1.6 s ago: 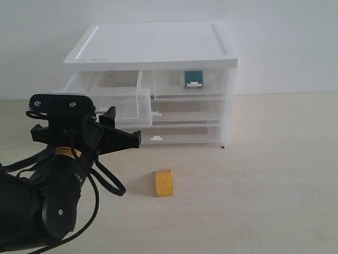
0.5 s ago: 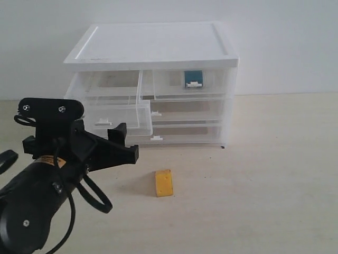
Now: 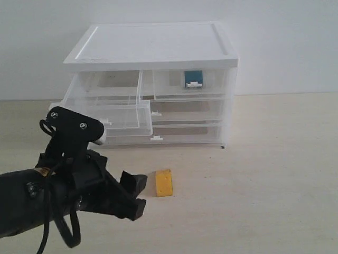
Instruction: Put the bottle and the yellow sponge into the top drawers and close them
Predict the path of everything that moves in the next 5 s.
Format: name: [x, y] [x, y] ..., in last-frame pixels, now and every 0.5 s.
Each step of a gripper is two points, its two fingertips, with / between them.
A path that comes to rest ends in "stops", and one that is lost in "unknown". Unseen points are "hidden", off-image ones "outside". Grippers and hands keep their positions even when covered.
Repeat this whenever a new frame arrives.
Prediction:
robot's left gripper: [106, 164]/[143, 181] [141, 178]/[175, 201] [134, 183]/[171, 195] [151, 191]/[165, 197] [171, 186]/[186, 193] [150, 183]/[196, 194] [145, 171]/[186, 177] [149, 177]/[188, 184] [148, 172]/[187, 178] [146, 171]/[184, 177] [148, 172]/[179, 177]

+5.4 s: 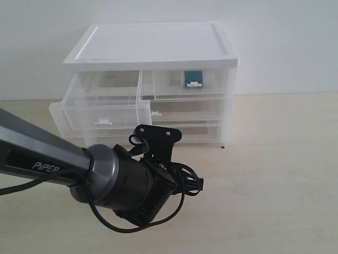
yellow sponge wedge: hidden hidden [246, 180] [242, 155] [178, 116] [99, 76] [100, 80] [102, 85] [105, 84] [105, 84] [106, 97]
robot's left gripper: [154, 173]/[172, 175] [170, 174]/[188, 178] [219, 171]/[238, 183] [241, 136]/[257, 155] [185, 99]/[184, 123] [102, 61]/[102, 80] [93, 68]/[95, 84] [102, 72]/[104, 87] [104, 72]/[108, 86] [105, 71]/[108, 86] [104, 69]/[111, 91]

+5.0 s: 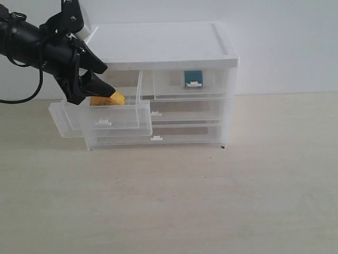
yellow sponge wedge: [106, 97] [106, 97] [106, 97] [106, 97] [106, 97] [106, 96] [107, 93] [109, 87] [112, 80] [114, 76] [114, 76]
small clear plastic drawer: [102, 105] [102, 105] [102, 105] [102, 105] [102, 105] [103, 104] [104, 101] [106, 94] [109, 87] [112, 83] [112, 83]
robot's left gripper: [104, 69]/[111, 91] [94, 39]/[98, 49] [83, 76]/[83, 78] [83, 76]/[79, 101] [90, 101]/[83, 124] [93, 103]/[90, 117] [92, 110]/[91, 113] [95, 93]/[94, 96] [100, 84]/[100, 87] [103, 73]/[103, 92] [93, 68]/[93, 71]

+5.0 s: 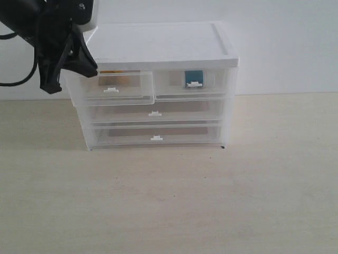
robot's left gripper: [93, 68]/[93, 71] [110, 78]/[110, 80] [104, 72]/[105, 74] [34, 41]/[36, 42] outside/[0, 94] outside outside outside outside outside outside

